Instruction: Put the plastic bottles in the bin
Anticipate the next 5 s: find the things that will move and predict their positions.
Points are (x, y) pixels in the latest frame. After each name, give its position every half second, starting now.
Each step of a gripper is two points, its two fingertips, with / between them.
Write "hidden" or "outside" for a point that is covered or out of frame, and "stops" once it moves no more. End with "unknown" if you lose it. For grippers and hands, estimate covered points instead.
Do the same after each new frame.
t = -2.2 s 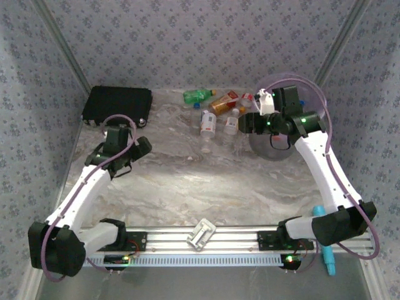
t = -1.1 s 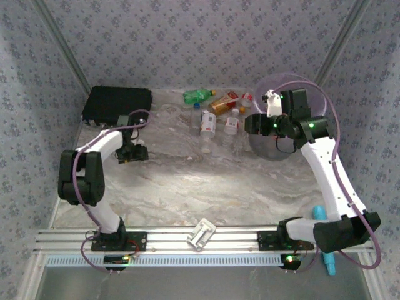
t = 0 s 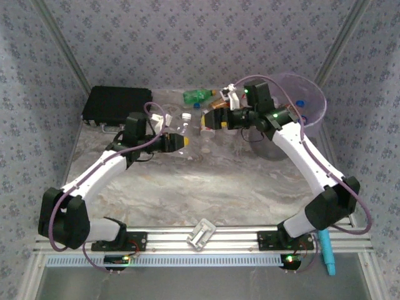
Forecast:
clear unlabeled bottle with white cap: (184, 133) (196, 133) (198, 130) (202, 109) (281, 79) (292, 107) (291, 115) (289, 115) (290, 114) hidden (291, 112)
bottle with white and orange label: (208, 131) (208, 131) (208, 131) (208, 131) (208, 131) (208, 131) (208, 131) (208, 130) (210, 128) (209, 126) (201, 120)
robot's left gripper: (182, 142)/(187, 142) (192, 139)/(195, 139) (193, 135)/(197, 136) (188, 132)/(198, 132) (179, 138)/(193, 135) (189, 141)/(204, 139) (193, 143)/(208, 143) (196, 143)/(210, 143) (198, 145)/(207, 145) (199, 145)/(207, 145) (193, 145)/(200, 145)
robot's right gripper: (202, 121)/(214, 121) (189, 119)/(200, 119) (188, 119)/(195, 120) (199, 100)/(206, 100) (284, 65)/(294, 67) (292, 91)/(302, 93) (288, 109)/(296, 110) (282, 110)/(299, 113) (286, 91)/(305, 95) (250, 111)/(265, 113) (209, 118)/(225, 121)

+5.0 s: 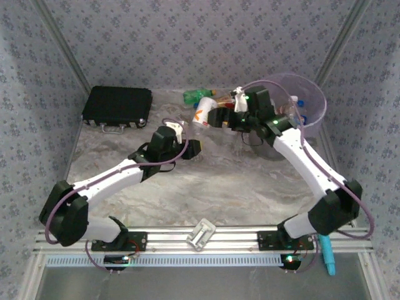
clear unlabeled bottle with white cap: (291, 112) (291, 112) (291, 112) (291, 112) (292, 115) (295, 117) (298, 119) (299, 119) (300, 119) (301, 119) hidden
bottle with white and orange label: (201, 120) (202, 116) (206, 109) (249, 89) (274, 90) (284, 99) (277, 103) (271, 105) stops
robot's left gripper: (193, 145)/(200, 144) (198, 143)/(205, 143) (197, 141)/(210, 140) (190, 139)/(206, 138) (185, 146)/(201, 144) (179, 149)/(195, 147) (177, 148)/(193, 146) (178, 149)/(193, 146) (176, 147)/(192, 144) (182, 127)/(200, 126) (184, 126)/(202, 128)
robot's right gripper: (208, 118)/(224, 121) (198, 121)/(211, 124) (201, 115)/(212, 117) (241, 90)/(253, 91) (288, 89)/(301, 93) (279, 105)/(292, 107) (275, 107)/(296, 110) (278, 94)/(291, 96) (274, 95)/(287, 98) (275, 97)/(296, 102) (268, 118)/(288, 123)

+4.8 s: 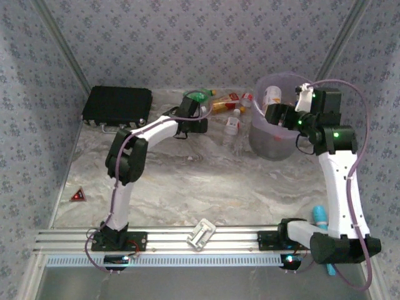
clear bottle with blue cap: (196, 119) hidden hidden (194, 121) (201, 124) (204, 122) (204, 117) (251, 84) (289, 97) (303, 108) (299, 112)
robot's left gripper: (183, 125)/(202, 126) (186, 128)/(198, 130) (181, 129)/(192, 130) (186, 135)/(195, 136) (198, 140)/(204, 141) (199, 138)/(206, 139) (197, 137)/(212, 141) (192, 138)/(209, 142) (191, 143)/(209, 147) (192, 141)/(211, 144) (205, 137)/(223, 140)
robot's right gripper: (269, 111)/(290, 115) (267, 125)/(286, 129) (263, 128)/(281, 132) (224, 122)/(240, 122) (195, 119)/(213, 119) (196, 118)/(207, 119) (196, 113)/(207, 113) (239, 83)/(252, 82) (301, 82)/(316, 81) (297, 99)/(310, 97) (291, 108)/(312, 106)

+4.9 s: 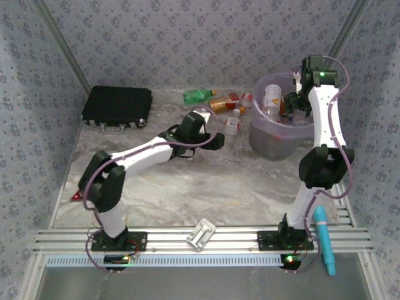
clear bottle with blue cap: (300, 112) (290, 111) (290, 111) (289, 110) (289, 110) (289, 110) (289, 110) (289, 110) (289, 110) (291, 110) (294, 110)
clear bottle with red and white label: (231, 128) (231, 128) (230, 127) (226, 128) (211, 113) (203, 109) (220, 104) (252, 95) (284, 86) (292, 95) (288, 104)
robot's left gripper: (202, 137)/(221, 139) (212, 135)/(230, 138) (216, 141)/(230, 143) (215, 144)/(225, 146) (203, 132)/(212, 133) (196, 132)/(204, 134) (196, 132)/(204, 133) (188, 130)/(203, 131) (181, 139)/(198, 139) (171, 147)/(189, 148) (164, 147)/(183, 146)
robot's right gripper: (292, 110)/(311, 108) (297, 95)/(322, 95) (283, 102)/(305, 105) (277, 111)/(297, 114) (235, 112)/(253, 112) (195, 112)/(214, 113) (192, 113)/(205, 114) (198, 97)/(210, 97) (267, 69)/(281, 70) (287, 91)/(302, 93) (276, 104)/(290, 107)

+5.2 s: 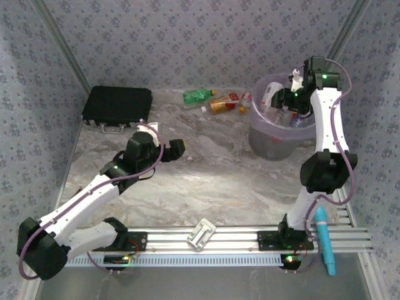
clear bottle with blue cap: (295, 109) (298, 107) hidden hidden hidden hidden hidden hidden hidden hidden (301, 104)
green bottle with yellow cap: (199, 96) (199, 96) (199, 96) (199, 96) (199, 96) (200, 96) (202, 98) (204, 99) (201, 97) (179, 89) (191, 102)
robot's left gripper: (162, 144)/(182, 142) (162, 132)/(183, 131) (170, 103)/(187, 97) (179, 88)/(196, 87) (177, 96)/(190, 90) (186, 97)/(198, 92) (192, 102)/(202, 101) (193, 104)/(201, 103) (189, 102)/(198, 101) (168, 99)/(176, 97) (182, 115)/(191, 115)
robot's right gripper: (274, 106)/(289, 110) (277, 103)/(298, 108) (285, 98)/(309, 103) (274, 110)/(295, 115) (272, 114)/(293, 119) (272, 115)/(293, 119) (273, 115)/(293, 119) (273, 114)/(294, 119) (273, 114)/(293, 118) (241, 105)/(260, 107) (194, 103)/(213, 104)

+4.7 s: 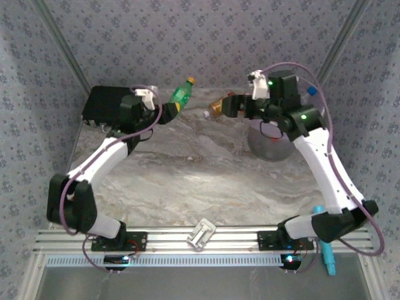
green bottle with yellow cap: (181, 96) (196, 104) (225, 97) (254, 89) (293, 89) (315, 101) (312, 109) (308, 111) stops
robot's left gripper: (168, 107)/(177, 106) (185, 115)/(194, 115) (184, 114)/(193, 114) (179, 110)/(196, 112) (189, 104)/(208, 107) (200, 97)/(218, 100) (204, 104)/(220, 106) (202, 109)/(218, 110) (204, 110)/(218, 111) (207, 111)/(215, 111) (205, 114)/(213, 114)
robot's right gripper: (223, 104)/(242, 105) (192, 102)/(211, 104) (193, 100)/(206, 102) (210, 86)/(222, 89) (298, 85)/(311, 92) (320, 92)/(333, 101) (306, 104)/(319, 111) (306, 98)/(325, 108) (297, 103)/(310, 110) (299, 97)/(312, 104) (299, 95)/(312, 101)

